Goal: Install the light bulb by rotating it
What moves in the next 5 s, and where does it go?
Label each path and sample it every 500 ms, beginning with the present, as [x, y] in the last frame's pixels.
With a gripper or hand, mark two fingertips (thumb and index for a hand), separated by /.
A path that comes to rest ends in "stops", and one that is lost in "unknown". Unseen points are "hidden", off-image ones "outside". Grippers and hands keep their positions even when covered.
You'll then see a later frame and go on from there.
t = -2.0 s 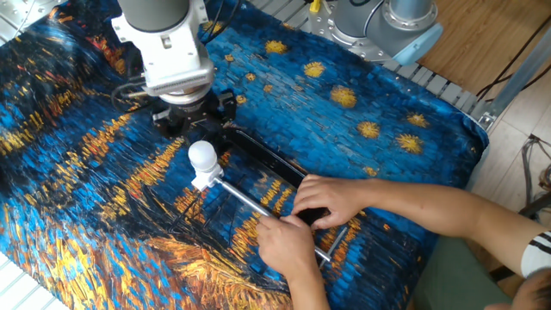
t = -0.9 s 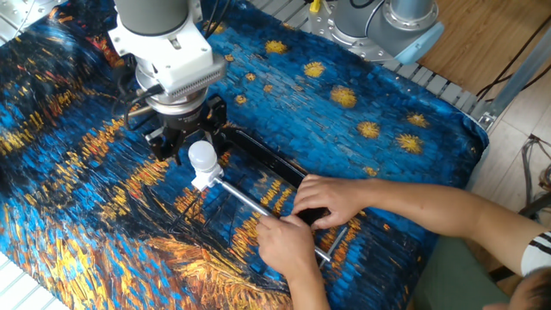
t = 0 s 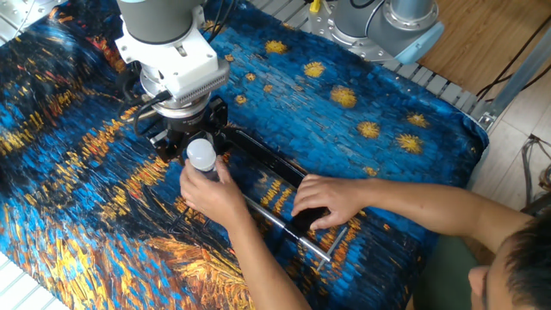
hand on the left: [219, 160]/[188, 160] [219, 163]/[189, 166] [219, 161]/[189, 164] [219, 161]/[189, 164] [220, 162]/[188, 164] [220, 162]/[188, 164] [219, 166]/[188, 166] [243, 194]/[217, 190] [284, 218]/[264, 213] [289, 214]/[270, 209] [294, 213]/[274, 206]
hand on the right: [311, 227]/[292, 214] [311, 227]/[292, 214] [311, 227]/[292, 214] [311, 227]/[292, 214] [311, 227]/[292, 214] [311, 227]/[292, 214] [311, 227]/[292, 214] [311, 226]/[292, 213] [312, 224]/[293, 211] [313, 218]/[295, 206] [311, 211]/[296, 200]
gripper: [212, 142]/[183, 160] [213, 143]/[185, 160] [212, 144]/[187, 158] [212, 144]/[188, 157] [216, 143]/[191, 157] [212, 146]/[195, 156] [208, 150]/[195, 156] [207, 151]/[194, 157] [206, 154]/[194, 157] [203, 155]/[192, 156] [196, 158]/[185, 157]

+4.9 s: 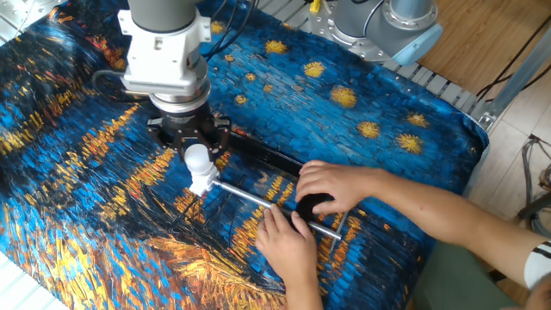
white light bulb: [198, 160] [196, 160] [197, 158] [199, 157] [201, 155] [203, 153] stops
white bulb socket: [204, 180] [204, 180] [204, 177] [205, 176] [206, 175] [208, 173] [211, 169] [212, 168] [212, 168] [212, 168] [210, 172]
hand on the left: [294, 213]/[274, 206] [295, 213]/[274, 205] [294, 214]/[275, 204] [294, 213]/[277, 204] [294, 213]/[278, 203] [293, 214]/[278, 204] [291, 215]/[277, 205] [290, 216]/[276, 206] [290, 216]/[276, 206] [290, 216]/[276, 206] [292, 215]/[283, 212]
hand on the right: [313, 211]/[296, 201] [303, 210]/[296, 200] [305, 214]/[296, 202] [305, 213]/[296, 202] [306, 213]/[296, 202] [308, 216]/[295, 204] [311, 221]/[292, 209] stops
gripper: [197, 157]/[186, 157] [195, 159]/[184, 157] [203, 156]/[179, 150] [214, 149]/[183, 142] [217, 146]/[185, 141] [220, 140]/[186, 140] [218, 134]/[182, 140] [218, 129]/[184, 141] [214, 132]/[183, 149] [214, 134]/[185, 153] [215, 135]/[187, 154]

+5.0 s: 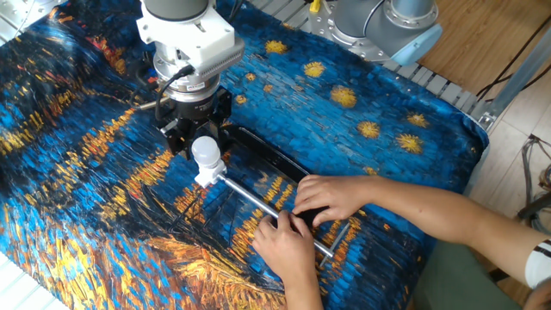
gripper: [216, 135]/[188, 154] [219, 133]/[187, 155] [220, 136]/[191, 155] [220, 140]/[195, 158] [219, 142]/[196, 159] [217, 143]/[198, 156] [215, 146]/[201, 155] [215, 150]/[202, 155] [206, 150]/[196, 153] [200, 151]/[191, 151] [201, 152]/[192, 151]

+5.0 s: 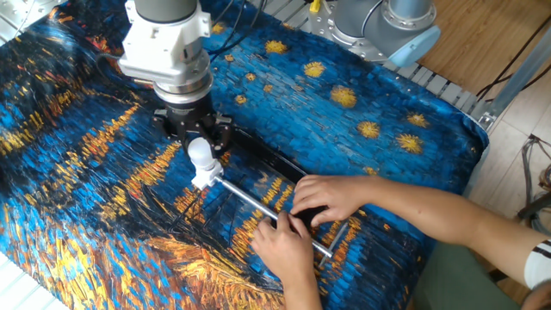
hand on the left: [289, 215]/[282, 213] [288, 217]/[280, 214] [287, 218]/[278, 215] [288, 217]/[280, 215] [289, 217]/[281, 214] [290, 215]/[283, 212] [291, 215]/[284, 211] [268, 194]/[253, 193] [224, 155]/[192, 157] [226, 161]/[189, 160] [288, 214]/[266, 210]
gripper: [201, 153]/[192, 151] [195, 152]/[188, 149] [197, 152]/[189, 149] [217, 146]/[189, 135] [231, 138]/[192, 127] [230, 136]/[192, 131] [228, 133]/[187, 136] [225, 130]/[185, 142] [225, 131]/[188, 147] [226, 132]/[190, 149] [225, 134]/[193, 150]

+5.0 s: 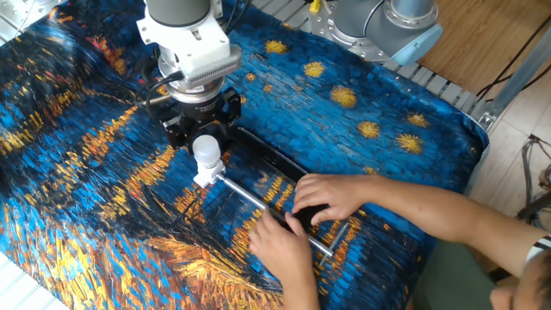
hand on the left: [288, 214]/[266, 210] [291, 211]/[269, 205] [292, 211]/[282, 204] stops
gripper: [225, 134]/[192, 150] [224, 137]/[193, 152] [222, 140]/[195, 154] [223, 139]/[194, 153] [226, 137]/[196, 152] [229, 136]/[198, 150] [224, 140]/[202, 150] [219, 144]/[203, 150] [215, 146]/[201, 149] stops

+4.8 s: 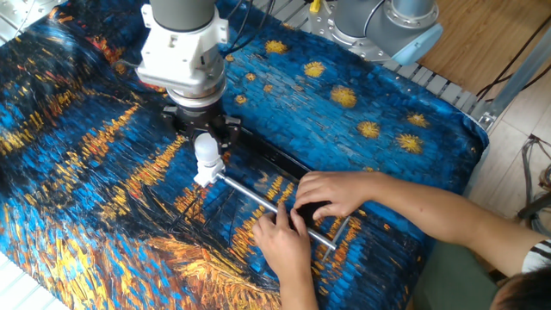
gripper: [214, 149]/[202, 147] [215, 149]/[204, 145] [221, 149]/[203, 142] [229, 142]/[201, 134] [229, 138]/[199, 131] [230, 132]/[197, 131] [228, 127]/[192, 134] [225, 126]/[190, 138] [224, 127]/[190, 141] [226, 128]/[192, 144] [225, 131]/[194, 146]

